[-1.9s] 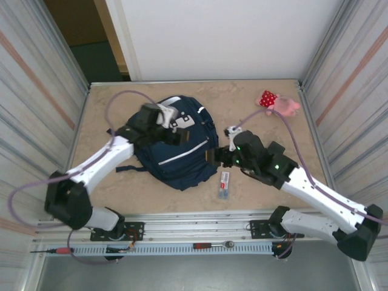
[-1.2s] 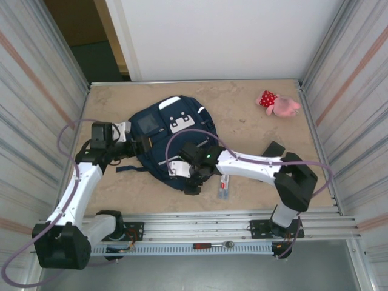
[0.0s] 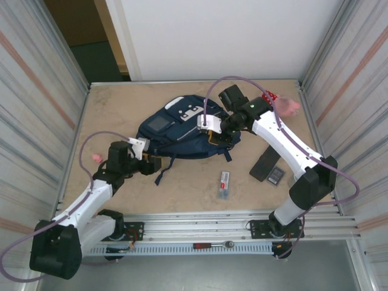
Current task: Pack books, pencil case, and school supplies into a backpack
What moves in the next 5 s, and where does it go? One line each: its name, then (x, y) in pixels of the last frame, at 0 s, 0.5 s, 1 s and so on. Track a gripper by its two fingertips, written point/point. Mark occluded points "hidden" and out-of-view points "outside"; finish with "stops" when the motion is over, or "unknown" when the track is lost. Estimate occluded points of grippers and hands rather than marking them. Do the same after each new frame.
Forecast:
navy blue backpack: (185, 129) (186, 128) (184, 128) (178, 129) (178, 135) stops
left gripper: (161, 160)/(160, 165) (163, 156)/(162, 161) (167, 156)/(166, 161) (177, 162)/(175, 167) (179, 164)/(178, 169) (177, 167)/(176, 172) (182, 174)/(181, 179) (207, 175)/(205, 180) (172, 161)/(169, 167) (173, 164)/(171, 171) (175, 167)/(173, 174)
right gripper: (209, 140)/(213, 144) (210, 138)/(214, 141) (207, 140)/(211, 144) (200, 147)/(204, 151) (211, 144)/(212, 150) (213, 155)/(226, 168) (211, 158)/(216, 164) (210, 157)/(215, 163) (218, 135)/(219, 141) (203, 143)/(205, 150) (188, 151)/(191, 159)

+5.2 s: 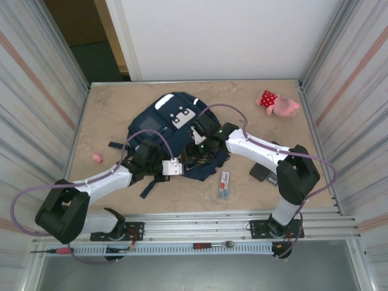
navy blue backpack: (178, 136) (178, 136) (178, 136) (177, 136) (176, 135) (174, 136) (175, 139) (174, 140) (173, 144) (174, 147) (174, 149)
left gripper: (176, 169)/(174, 175) (176, 168)/(174, 174) (177, 167)/(175, 173) (177, 167)/(175, 172) (173, 164)/(171, 169) (175, 167)/(174, 173) (189, 174)/(189, 181) (191, 173)/(190, 178) (189, 182)/(188, 187) (183, 179)/(182, 183) (178, 177)/(177, 181)
right gripper: (182, 154)/(185, 163) (182, 158)/(185, 164) (185, 158)/(187, 164) (193, 156)/(194, 162) (207, 154)/(208, 159) (204, 158)/(204, 162) (203, 160)/(203, 165) (205, 156)/(205, 161) (202, 160)/(202, 165) (211, 149)/(211, 153) (218, 138)/(218, 143)

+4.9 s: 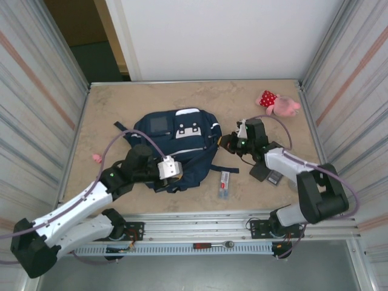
navy blue backpack: (175, 149) (172, 150) (174, 157) (175, 157) (174, 154) (172, 152) (169, 155) stops
left gripper: (179, 176)/(178, 180) (176, 180)/(176, 184) (177, 174)/(177, 188) (178, 171)/(177, 184) (186, 171)/(184, 179) (180, 160)/(179, 165) (175, 158)/(174, 162) stops
right gripper: (218, 140)/(219, 144) (215, 132)/(216, 136) (226, 132)/(227, 138) (222, 150)/(222, 156) (219, 157)/(219, 162) (225, 140)/(220, 151) (220, 130)/(214, 147) (211, 134)/(208, 151) (208, 139)/(207, 150) (208, 141)/(207, 147) (208, 139)/(207, 144)

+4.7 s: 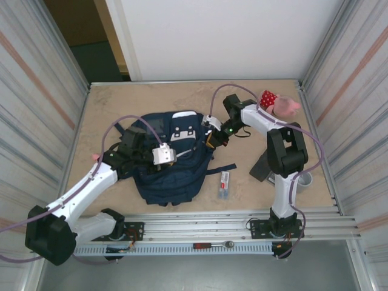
navy blue backpack: (169, 156) (169, 156) (170, 155) (170, 154) (170, 154) (169, 154) (170, 152) (173, 148) (171, 143) stops
left gripper: (174, 160)/(173, 164) (174, 159)/(173, 163) (175, 158)/(174, 163) (175, 158)/(174, 162) (174, 158)/(173, 162) (174, 159)/(172, 162) (176, 159)/(174, 164) (177, 157)/(176, 161) (177, 151)/(175, 155) (185, 154)/(183, 158) (192, 147)/(189, 151)
right gripper: (208, 141)/(207, 145) (207, 138)/(207, 143) (207, 135)/(206, 141) (208, 132)/(207, 140) (210, 129)/(207, 143) (206, 133)/(205, 144) (206, 134)/(206, 141) (209, 137)/(209, 143) (203, 145)/(205, 150) (205, 138)/(207, 143) (206, 131)/(208, 137)

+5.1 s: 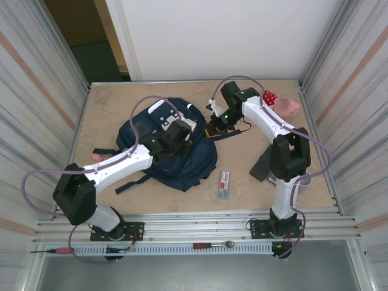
navy blue backpack: (169, 144) (169, 142) (172, 141) (172, 143) (172, 143) (172, 143) (172, 142) (172, 142) (173, 141) (176, 138) (176, 139)
left gripper: (193, 145)/(190, 149) (193, 141)/(191, 146) (194, 136)/(193, 141) (189, 139)/(187, 144) (188, 139)/(186, 144) (188, 139)/(186, 144) (188, 138)/(186, 144) (188, 138)/(186, 144) (191, 134)/(190, 140) (196, 129)/(194, 134) (191, 131)/(188, 136)
right gripper: (206, 130)/(208, 136) (201, 144)/(203, 149) (201, 140)/(202, 145) (205, 137)/(217, 147) (201, 141)/(204, 147) (196, 146)/(198, 152) (196, 145)/(198, 150) (201, 147)/(202, 152) (198, 143)/(199, 150) (194, 145)/(196, 151) (204, 132)/(216, 140)

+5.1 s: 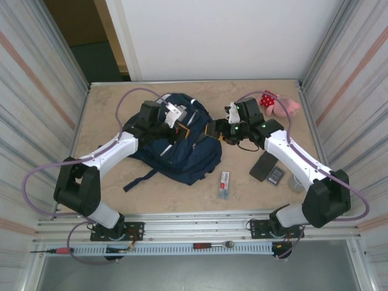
navy blue backpack: (176, 139) (178, 143) (176, 140) (171, 138) (169, 137) (170, 137) (176, 135) (180, 135) (185, 138) (185, 135) (175, 132)
left gripper: (190, 131)/(187, 136) (191, 136)/(187, 141) (177, 138)/(177, 144) (182, 157)/(182, 162) (184, 155)/(184, 161) (182, 153)/(182, 159) (175, 156)/(175, 162) (172, 153)/(173, 159) (151, 139)/(152, 144) (147, 129)/(149, 134) (143, 135)/(146, 140)
right gripper: (206, 130)/(219, 139) (198, 130)/(207, 142) (190, 131)/(198, 142) (185, 132)/(194, 142) (184, 132)/(193, 142) (185, 131)/(194, 143) (185, 130)/(197, 143) (182, 136)/(192, 145) (189, 120)/(200, 128) (183, 119)/(194, 128) (163, 126)/(175, 140)

